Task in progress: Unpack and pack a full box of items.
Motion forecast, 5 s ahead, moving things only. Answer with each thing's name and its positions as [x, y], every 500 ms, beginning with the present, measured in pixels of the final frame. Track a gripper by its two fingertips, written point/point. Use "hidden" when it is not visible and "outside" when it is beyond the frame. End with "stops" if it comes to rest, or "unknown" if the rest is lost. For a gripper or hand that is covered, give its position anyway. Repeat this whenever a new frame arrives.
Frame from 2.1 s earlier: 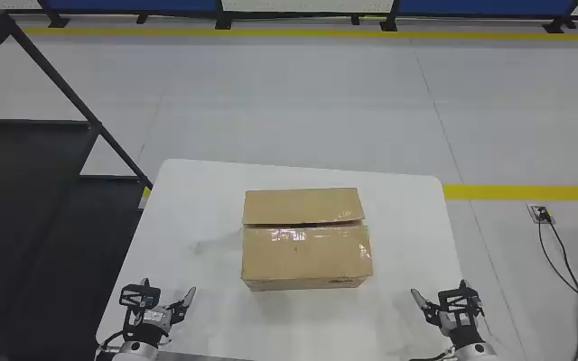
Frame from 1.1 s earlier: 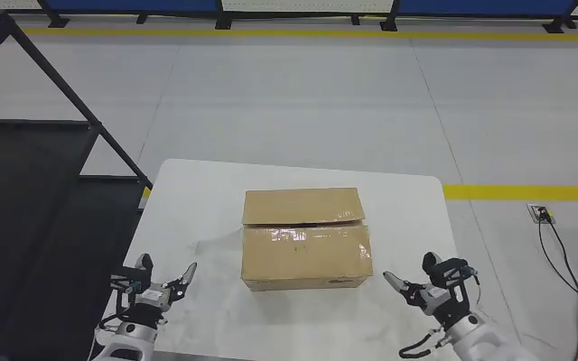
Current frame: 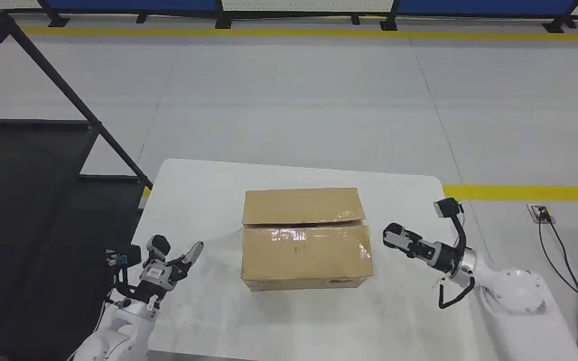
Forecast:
robot's left gripper: [158, 238]/[204, 245] [164, 239]/[208, 248] [171, 240]/[215, 252] [189, 240]/[230, 263] [219, 260]/[253, 303] [223, 258]/[258, 298] [216, 256]/[252, 294] [212, 256]/[249, 293] stops
robot's right gripper: [386, 236]/[385, 231] [374, 236]/[370, 232] [388, 244]/[367, 239] [372, 289]/[362, 270] [381, 287]/[367, 275] [379, 249]/[377, 253] [364, 259]/[363, 260] [386, 234]/[383, 238] [395, 220]/[375, 241] [360, 200]/[350, 234] [357, 156]/[347, 188]

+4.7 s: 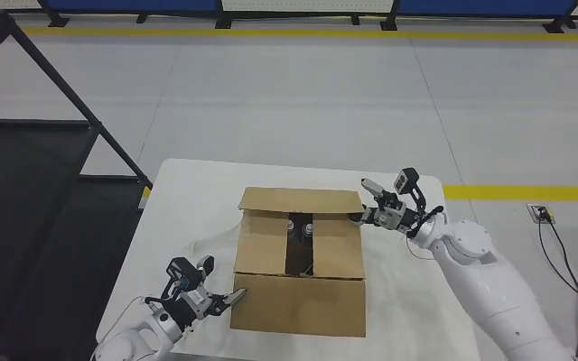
robot's left gripper: [208, 256]/[247, 292] [209, 258]/[247, 294] [207, 261]/[245, 298] [210, 262]/[247, 300] [166, 250]/[211, 275] [172, 252]/[215, 277] [182, 255]/[223, 282] [195, 250]/[240, 282] [212, 238]/[259, 264] [202, 237]/[249, 256] [174, 238]/[220, 249]
robot's right gripper: [364, 179]/[349, 212] [352, 145]/[347, 176] [334, 144]/[343, 173] [332, 142]/[339, 168] [289, 210]/[302, 229] [273, 229]/[293, 249] [271, 213]/[281, 241] [268, 197]/[269, 224] [255, 195]/[257, 222] [257, 197]/[259, 221] [293, 189]/[285, 210]

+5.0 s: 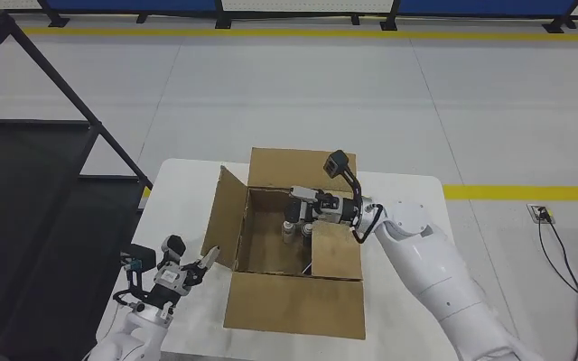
robot's left gripper: [174, 238]/[220, 249] [155, 247]/[200, 252] [156, 253]/[202, 258] [155, 251]/[201, 257] [120, 214]/[183, 230] [236, 209]/[281, 241] [255, 223]/[291, 245] [301, 247]/[332, 257] [320, 243]/[345, 256] [351, 236]/[385, 261] [378, 241]/[419, 265]
robot's right gripper: [293, 189]/[285, 210] [330, 201]/[313, 217] [369, 222]/[341, 228] [381, 224]/[351, 230] [373, 216]/[354, 226] [422, 221]/[395, 225] [429, 215]/[400, 217] [466, 211]/[428, 214] [496, 215]/[449, 217] [549, 216]/[485, 217] outside/[524, 223]

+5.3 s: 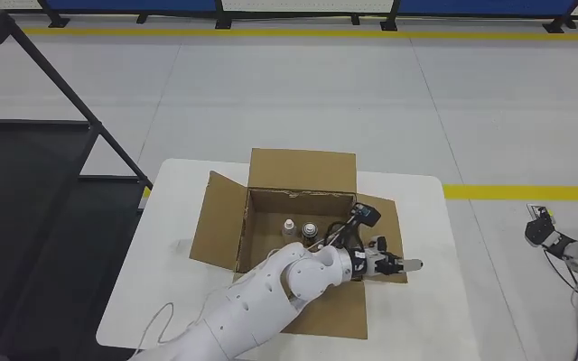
dark spray can: [310, 235] [310, 235] [310, 235] [310, 235] [310, 235] [310, 235] [310, 235] [310, 235] [309, 235] [310, 235] [343, 240]
robot's left gripper: [382, 245]/[424, 266] [386, 247]/[431, 267] [369, 206]/[415, 232] [208, 208]/[242, 226] [189, 200]/[214, 207] [126, 219]/[130, 207] [140, 224]/[143, 210] [157, 234]/[166, 222] [159, 235]/[170, 225] [161, 233]/[173, 225] [168, 232]/[181, 225]
robot's right gripper: outside/[528, 224] outside/[530, 226] outside/[526, 202] [491, 198]/[451, 192] [390, 234]/[389, 204] [307, 259]/[337, 221] [305, 260]/[334, 219] [295, 249]/[324, 212] [299, 240]/[309, 228] [297, 236]/[305, 226] [318, 227]/[329, 217]

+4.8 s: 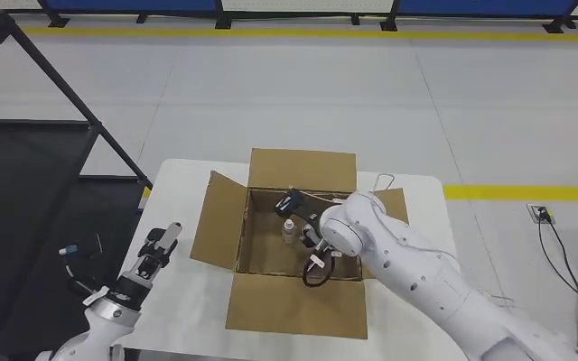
dark spray can: [311, 236] [391, 245] [437, 250] [433, 249] [428, 247] [430, 246] hidden hidden [430, 246] [430, 246] hidden
small white bottle: [289, 231] [289, 231] [289, 231] [290, 231] [291, 231] [291, 231] [291, 231] [290, 231] [290, 230] [287, 219] [368, 236]
robot's left gripper: [165, 233]/[178, 225] [173, 232]/[187, 225] [182, 233]/[200, 227] [184, 236]/[205, 229] [179, 233]/[199, 225] [144, 225]/[155, 212] [126, 233]/[129, 219] [122, 235]/[126, 222] [120, 236]/[125, 222] [130, 232]/[136, 219] [144, 228]/[153, 218]
robot's right gripper: [303, 237]/[312, 227] [393, 226]/[409, 222] [438, 248]/[453, 248] [426, 244]/[440, 244] [413, 245]/[453, 245] [429, 223]/[499, 221] [308, 233]/[345, 189] [274, 246]/[302, 205] [281, 238]/[294, 222] [276, 212]/[283, 205] [353, 231]/[364, 223]

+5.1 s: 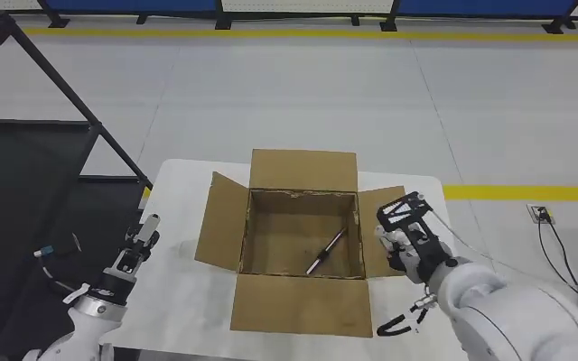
small white bottle: [388, 242] [440, 282] [435, 273] [431, 269] hidden hidden hidden hidden hidden [430, 269] [430, 269]
robot's left gripper: [146, 228]/[155, 217] [158, 228]/[170, 218] [151, 228]/[163, 216] [148, 229]/[159, 218] [147, 231]/[158, 222] [139, 233]/[145, 224] [124, 241]/[122, 232] [120, 238]/[118, 229] [123, 235]/[122, 226] [124, 230]/[121, 220] [126, 227]/[125, 216]
robot's right gripper: [383, 237]/[396, 230] [447, 280]/[458, 279] [431, 272]/[442, 271] [422, 266]/[440, 265] [421, 267]/[459, 266] [403, 251]/[465, 225] [305, 228]/[346, 186] [291, 231]/[339, 213] [292, 240]/[339, 218] [288, 234]/[336, 236] [285, 236]/[333, 238]

